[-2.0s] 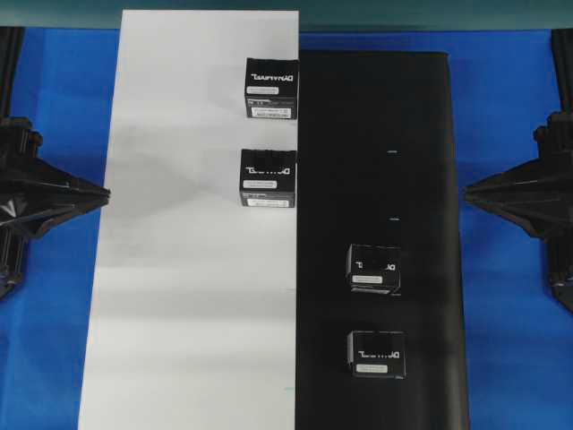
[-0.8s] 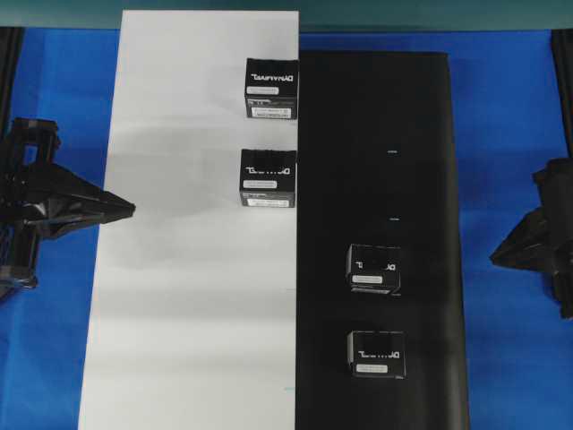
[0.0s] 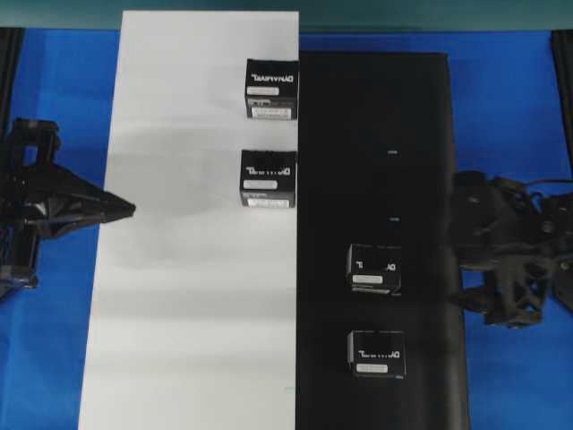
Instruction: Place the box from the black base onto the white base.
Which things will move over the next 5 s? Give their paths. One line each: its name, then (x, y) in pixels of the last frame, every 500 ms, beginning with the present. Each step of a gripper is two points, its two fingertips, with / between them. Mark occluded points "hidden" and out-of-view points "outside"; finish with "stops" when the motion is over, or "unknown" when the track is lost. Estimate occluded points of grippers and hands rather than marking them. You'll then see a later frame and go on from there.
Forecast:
black Dynamixel box: (373, 270) (373, 270) (373, 270) (373, 270) (373, 270) (373, 269) (371, 268) (370, 267) (352, 259) (324, 262) (293, 264)
robot's right gripper: (447, 308)/(439, 243) (409, 310)/(405, 246) (389, 301)/(387, 239) (366, 302)/(365, 240) (372, 299)/(372, 238) (372, 299)/(372, 238) (375, 294)/(374, 258) (372, 294)/(371, 258) (360, 285)/(357, 244) (330, 294)/(327, 251) (292, 297)/(291, 253)

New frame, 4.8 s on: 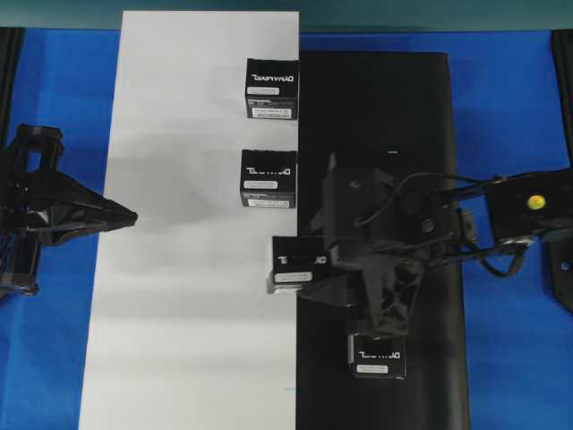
black Dynamixel box: (300, 265) (284, 263) (269, 262) (264, 262) stops
robot's right gripper: (304, 296)/(303, 252) (289, 294)/(288, 250) (273, 292)/(273, 249) (272, 292)/(272, 250) (273, 293)/(275, 235) (283, 307)/(284, 235) (368, 294)/(361, 217) (440, 291)/(430, 218) (493, 289)/(480, 218) (515, 290)/(502, 222) (520, 292)/(506, 225)

